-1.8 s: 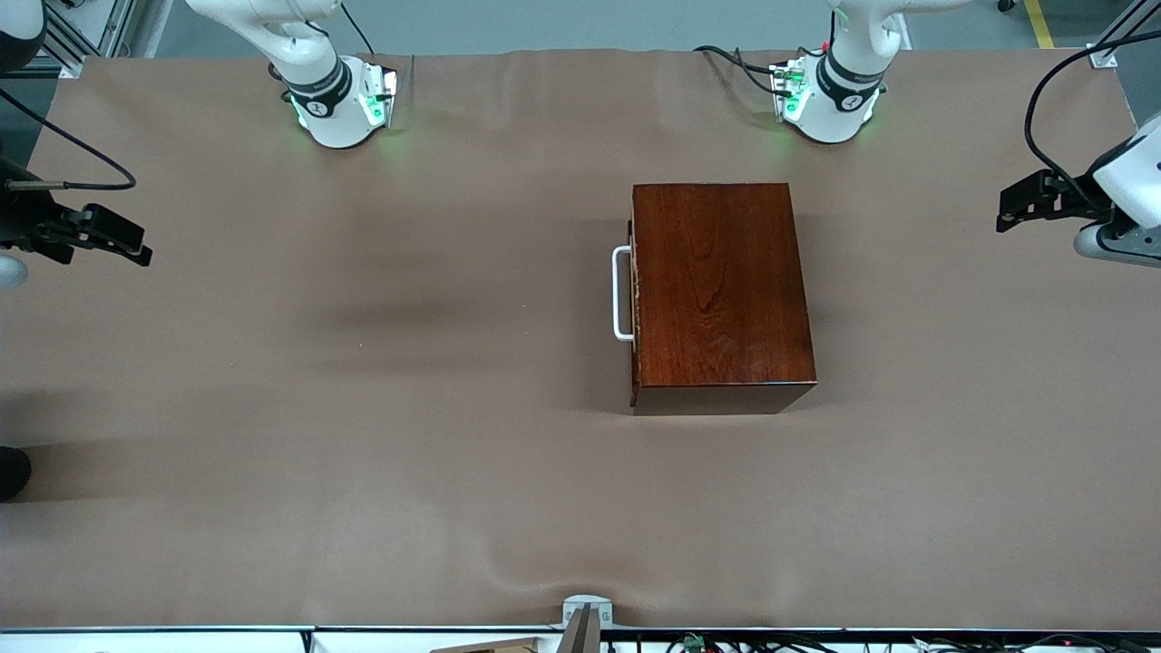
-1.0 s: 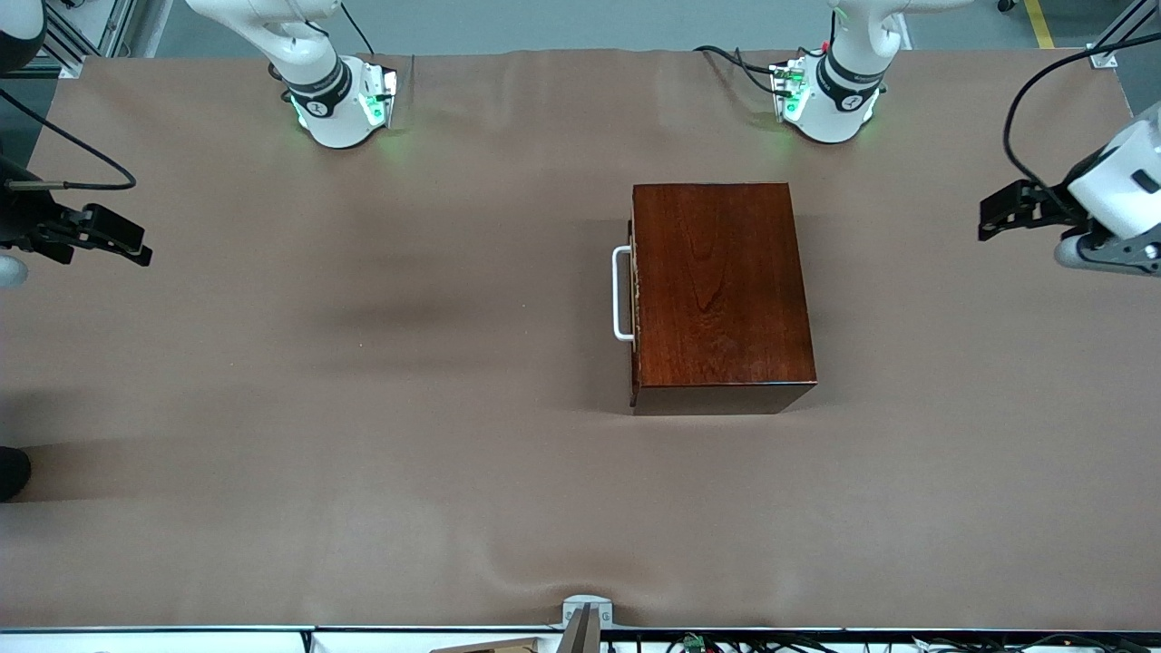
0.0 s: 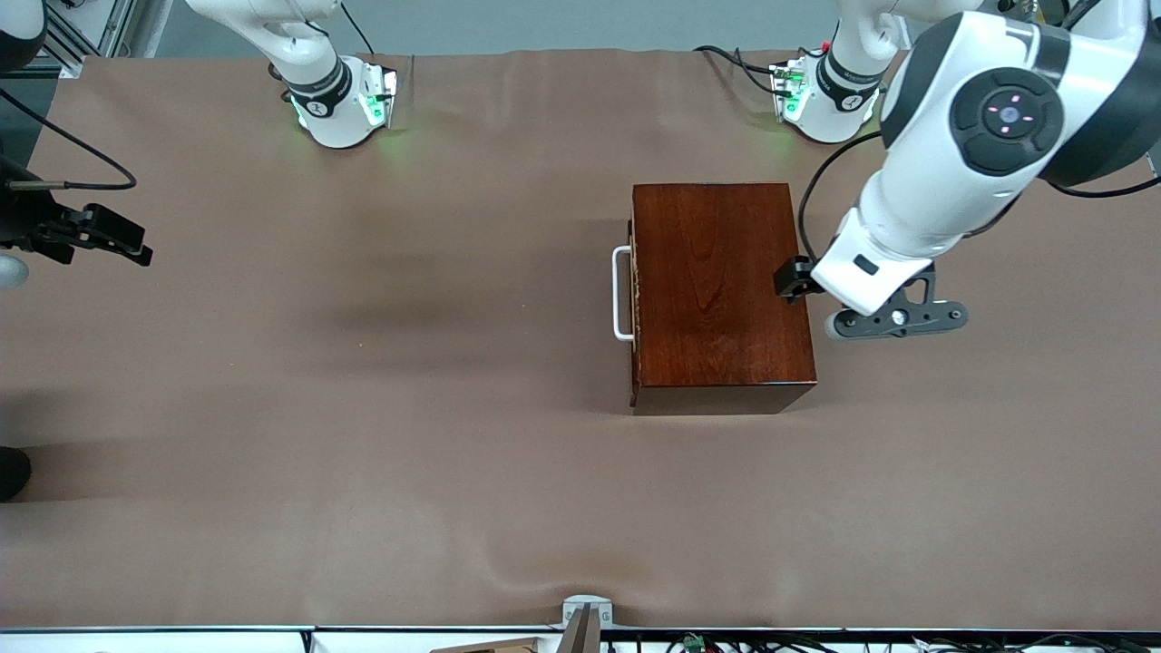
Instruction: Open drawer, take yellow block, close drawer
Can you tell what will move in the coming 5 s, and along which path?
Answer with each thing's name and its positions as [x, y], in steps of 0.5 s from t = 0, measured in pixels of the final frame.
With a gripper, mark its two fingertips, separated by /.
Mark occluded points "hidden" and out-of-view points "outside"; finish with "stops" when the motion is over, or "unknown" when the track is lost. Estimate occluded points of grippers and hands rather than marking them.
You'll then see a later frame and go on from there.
robot's left gripper: [792, 298]/[862, 292] [724, 293]/[790, 281] [639, 295]/[700, 280] [601, 302]/[659, 287] [578, 296]/[635, 281] [559, 291]/[613, 279] [556, 292]/[607, 282] [563, 299]/[615, 288] [568, 303]/[618, 291] stops

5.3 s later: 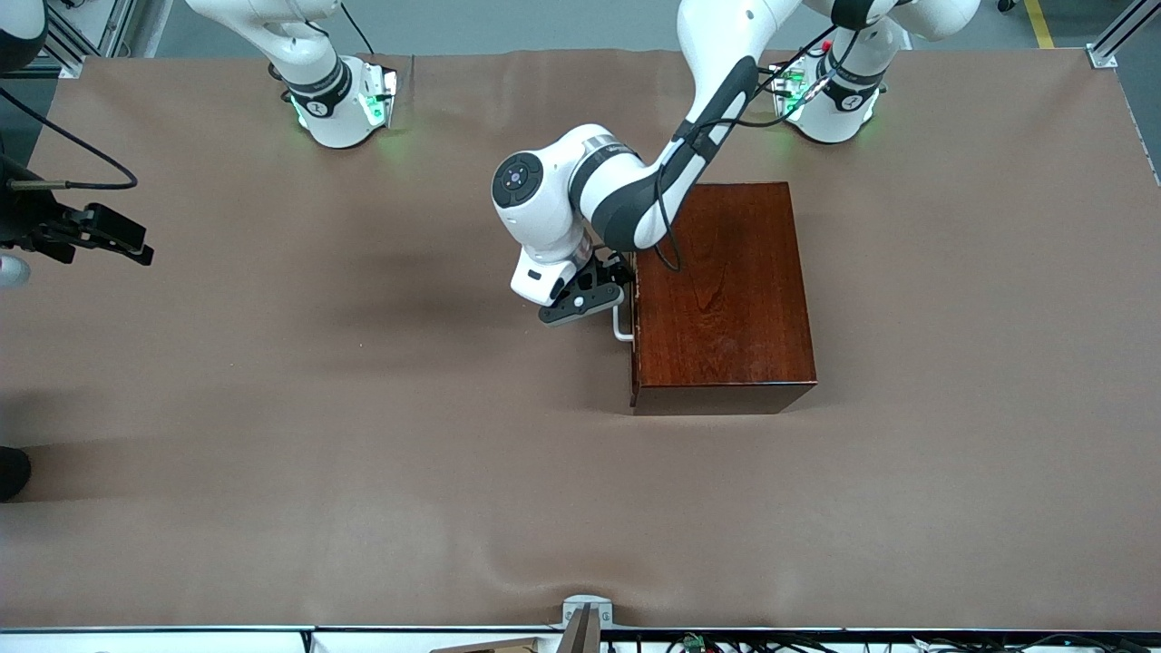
wooden drawer with white handle: [704, 298] [697, 298] [684, 298] [679, 298] [677, 298] [675, 298] [661, 298] [639, 298] stops
yellow block: hidden hidden hidden hidden hidden hidden [637, 338] [613, 339] stops
robot's left gripper: [571, 309]/[619, 292] [562, 313]/[609, 295] [548, 313]/[595, 295] [542, 314]/[589, 297] [540, 315]/[589, 299] [538, 315]/[587, 303] [526, 315]/[575, 303] [498, 313]/[548, 302] [475, 306]/[527, 298] [457, 298]/[509, 292] [453, 305]/[505, 299]

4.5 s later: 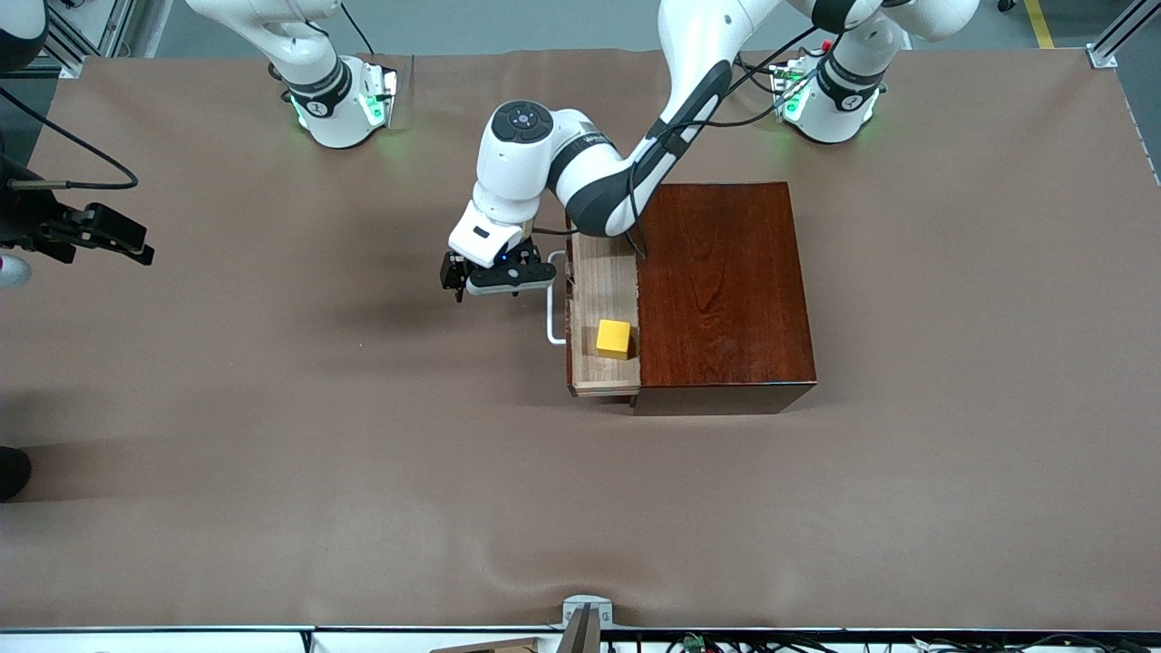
robot's left gripper: [458, 298]/[509, 292] [453, 304]/[505, 298] [502, 356]/[557, 339] [657, 391]/[708, 357] [797, 398]/[853, 365] [918, 364]/[983, 346] [939, 294]/[1011, 293] [954, 256]/[1029, 256] [974, 237]/[1051, 241] [970, 244]/[1047, 249] [956, 244]/[1034, 250]
robot's right gripper: [75, 256]/[148, 258] [75, 256]/[148, 258] [75, 256]/[148, 258] [77, 257]/[150, 259] [110, 261]/[180, 268] [249, 260]/[303, 290] [406, 255]/[436, 308] [523, 272]/[526, 330] [588, 280]/[583, 335] [602, 288]/[595, 341] [614, 296]/[607, 348]

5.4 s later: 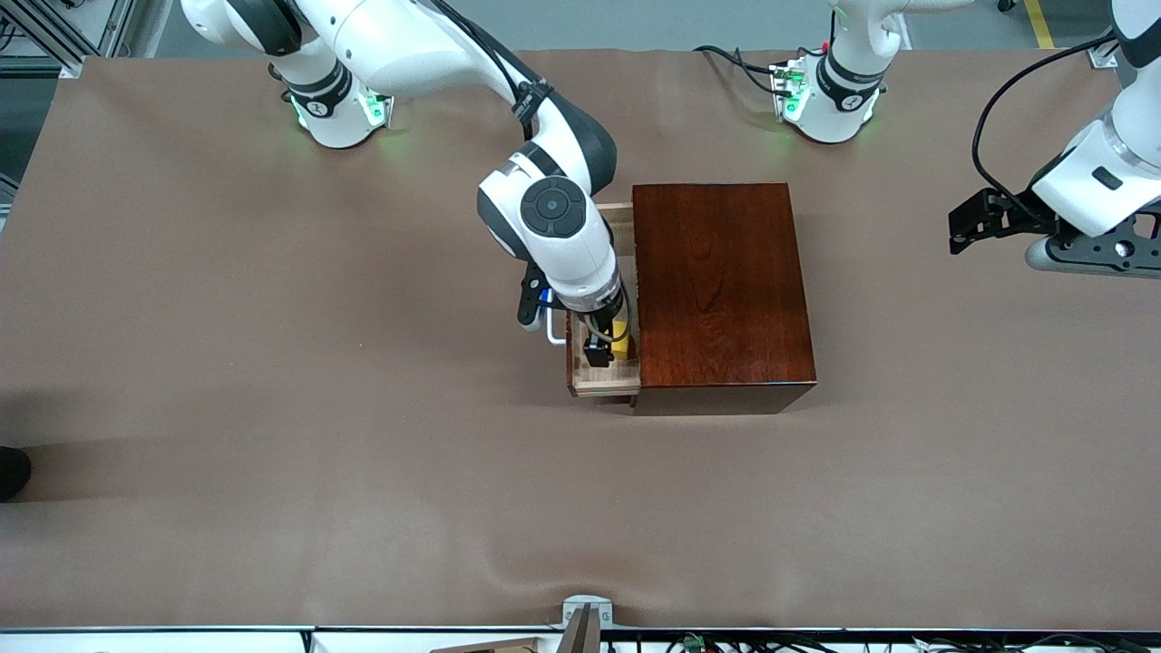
yellow block: [613, 339] [613, 339] [613, 339] [612, 339] [608, 336] [598, 316] [493, 291] [365, 305] [236, 323] [156, 351] [171, 396]
robot's left gripper: [955, 249]/[1032, 255] [954, 249]/[1031, 255] [954, 249]/[1031, 255] [954, 249]/[1031, 255] [954, 249]/[1031, 255] [948, 248]/[1025, 254] [904, 260]/[975, 251] [768, 264]/[831, 243] [642, 262]/[696, 232] [565, 277]/[603, 235] [541, 291]/[557, 242]
robot's right gripper: [614, 306]/[608, 357] [613, 311]/[607, 361] [617, 312]/[611, 362] [617, 325]/[613, 355] [612, 325]/[608, 354] [601, 305]/[596, 336] [491, 276]/[499, 311] [315, 274]/[340, 300] [165, 299]/[196, 312] [146, 353]/[177, 361] [156, 394]/[185, 398]

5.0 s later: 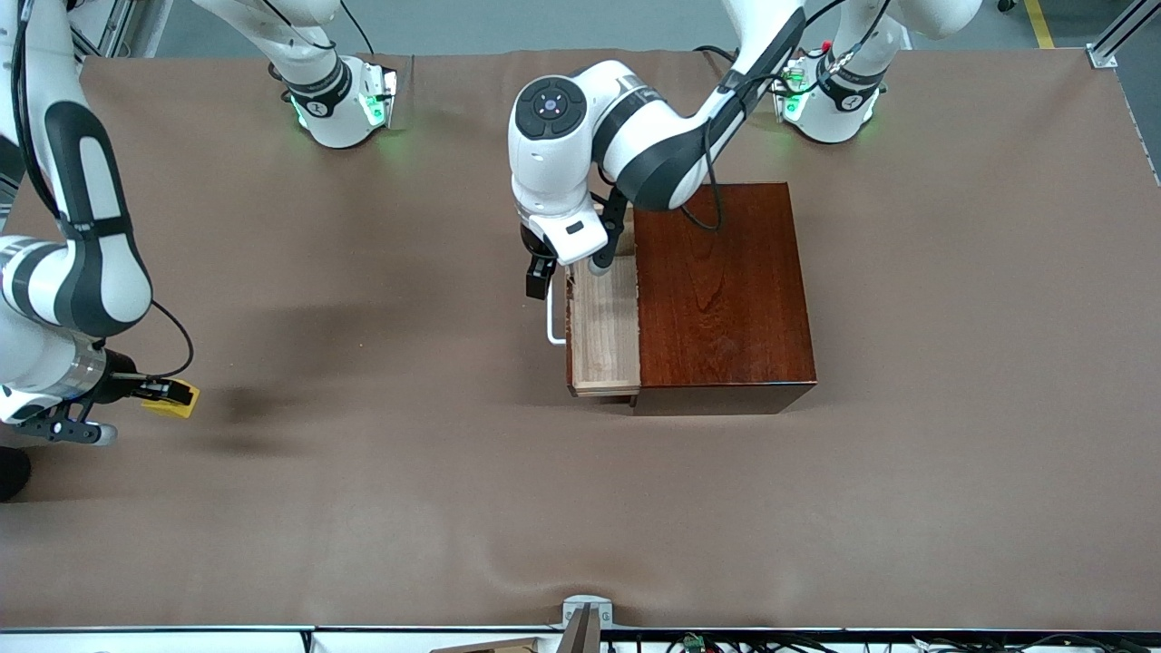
wooden drawer with white handle: [639, 298] [639, 298] [639, 298] [649, 298] [664, 298] [684, 298] [702, 298] stops
yellow block: [172, 399] [176, 411] [180, 423] [184, 429] stops
robot's left gripper: [540, 292]/[555, 243] [551, 308]/[548, 259] [552, 315]/[549, 266] [561, 318]/[559, 270] [582, 318]/[578, 269] [612, 321]/[605, 271] [632, 326]/[622, 276] [624, 335]/[613, 284] [691, 371]/[677, 313] [822, 427]/[813, 362] [914, 439]/[918, 376]
robot's right gripper: [156, 394]/[185, 398] [157, 409]/[185, 412] [163, 420]/[191, 422] [169, 427]/[197, 429] [158, 434]/[200, 436] [118, 430]/[170, 432] [76, 337]/[138, 342] [75, 261]/[146, 268] [66, 259]/[138, 265] stops

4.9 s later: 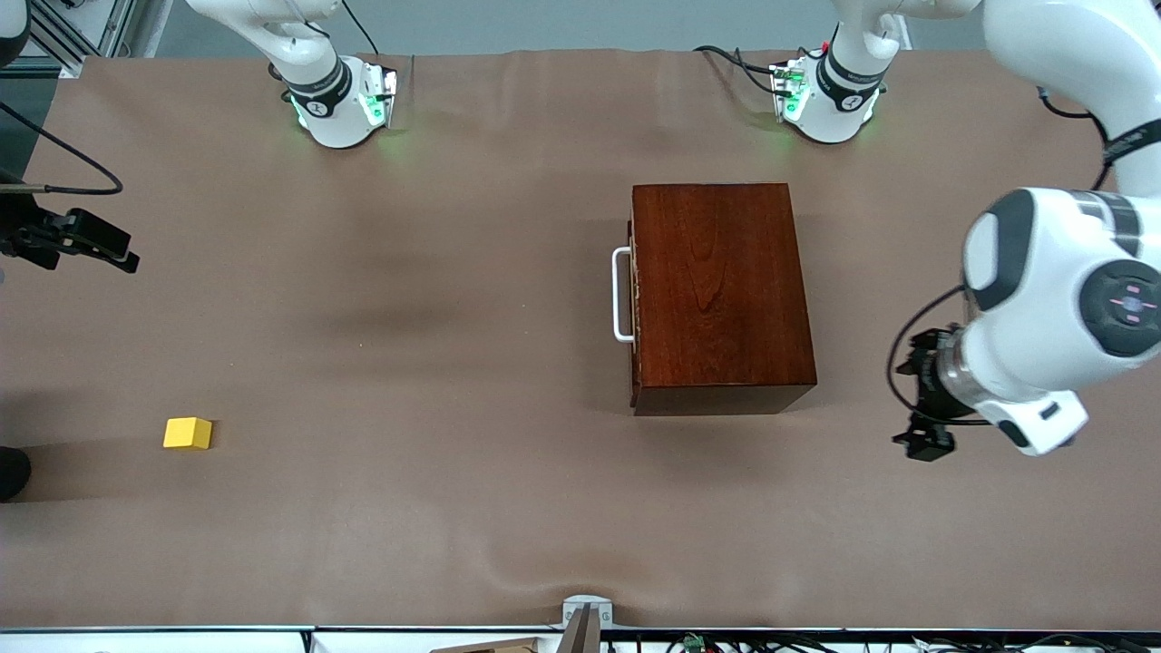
robot's left gripper: [899, 440]/[900, 375] [930, 414]/[943, 354] [955, 370]/[980, 320] [979, 337]/[1019, 300] [963, 300]/[1017, 276] [967, 267]/[1032, 251] [971, 261]/[1039, 253] [968, 257]/[1037, 250] [973, 253]/[1046, 253] stops

